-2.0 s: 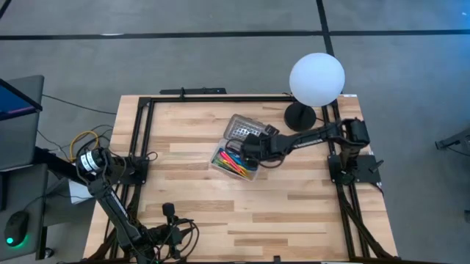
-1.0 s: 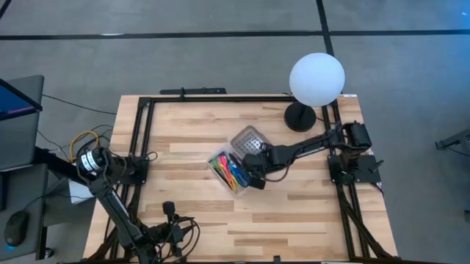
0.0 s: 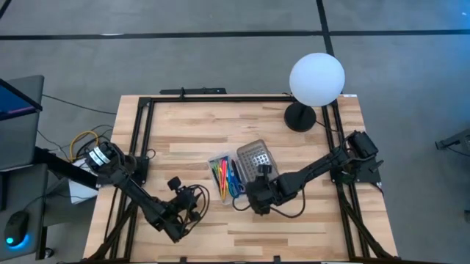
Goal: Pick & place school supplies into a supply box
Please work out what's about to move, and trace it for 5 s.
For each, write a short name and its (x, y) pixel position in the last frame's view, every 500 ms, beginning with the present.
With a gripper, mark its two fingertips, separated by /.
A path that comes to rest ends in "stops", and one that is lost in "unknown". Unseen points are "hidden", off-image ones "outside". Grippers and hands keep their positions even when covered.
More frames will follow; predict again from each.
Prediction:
robot's left gripper: (199, 187)/(201, 192) (202, 185)/(204, 190) (202, 183)/(204, 187) (207, 183)/(209, 187) stops
robot's right gripper: (253, 189)/(253, 184) (251, 182)/(252, 178) (251, 182)/(252, 178) (247, 186)/(248, 182) (248, 190)/(248, 185) (265, 183)/(266, 178) (283, 181)/(284, 177) (283, 182)/(284, 178) (277, 184)/(280, 174) (273, 182)/(275, 172) (262, 179)/(264, 171)

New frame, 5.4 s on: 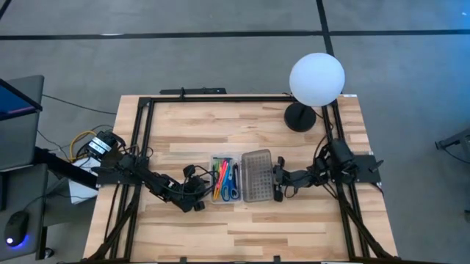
plastic supply box with grey lid: (242, 177) (241, 176) (232, 175) (228, 176) (226, 177) (225, 178) (225, 178) (226, 178) (227, 178) (227, 178) (231, 177)
robot's left gripper: (208, 183)/(209, 188) (208, 183)/(209, 188) (208, 183)/(210, 188) (209, 182)/(210, 187) (202, 177)/(205, 182) (203, 177)/(206, 182) (204, 176)/(207, 181) (205, 176)/(208, 180) (205, 177)/(207, 182) (208, 178)/(210, 183) (212, 174)/(214, 179)
robot's right gripper: (260, 181)/(261, 173) (259, 182)/(259, 174) (250, 181)/(251, 173) (242, 182)/(242, 174) (241, 182)/(241, 174) (223, 180)/(224, 172) (218, 176)/(219, 169) (221, 178)/(222, 172) (219, 182)/(219, 176) (231, 184)/(232, 178) (249, 186)/(251, 180)

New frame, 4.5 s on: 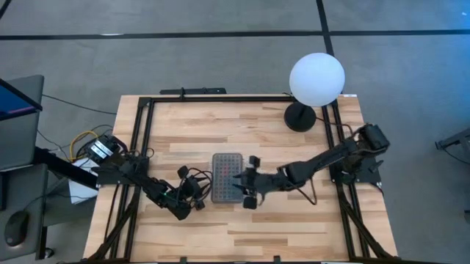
robot's left gripper: (208, 178)/(210, 183) (212, 174)/(214, 179) (213, 175)/(216, 180) (216, 177)/(218, 182) (217, 177)/(218, 183) (203, 156)/(205, 163) (187, 146)/(188, 152) (182, 145)/(183, 151) stops
robot's right gripper: (231, 184)/(232, 178) (249, 186)/(251, 180) (257, 186)/(260, 180) (258, 184)/(260, 178) (254, 188)/(256, 182) (262, 170)/(263, 162) (277, 146)/(277, 139) (280, 145)/(281, 138) (280, 142)/(281, 136) (289, 148)/(289, 141) (297, 149)/(298, 142)

